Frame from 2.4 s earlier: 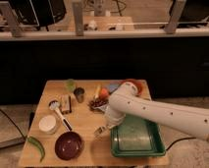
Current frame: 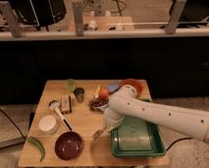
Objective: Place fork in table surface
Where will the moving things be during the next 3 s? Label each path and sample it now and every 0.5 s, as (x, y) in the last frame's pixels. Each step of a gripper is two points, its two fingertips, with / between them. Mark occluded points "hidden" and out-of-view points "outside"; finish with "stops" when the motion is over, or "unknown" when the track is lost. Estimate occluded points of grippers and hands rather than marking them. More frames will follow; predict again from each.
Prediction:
metal fork: (102, 131) (100, 132) (96, 135) (95, 133) (93, 132) stops
robot's right gripper: (105, 128)/(104, 127) (102, 130)/(101, 129) (96, 133)/(95, 132) (95, 132)/(94, 131) (93, 131)/(91, 130) (93, 132)/(88, 130) (101, 133)/(82, 126)

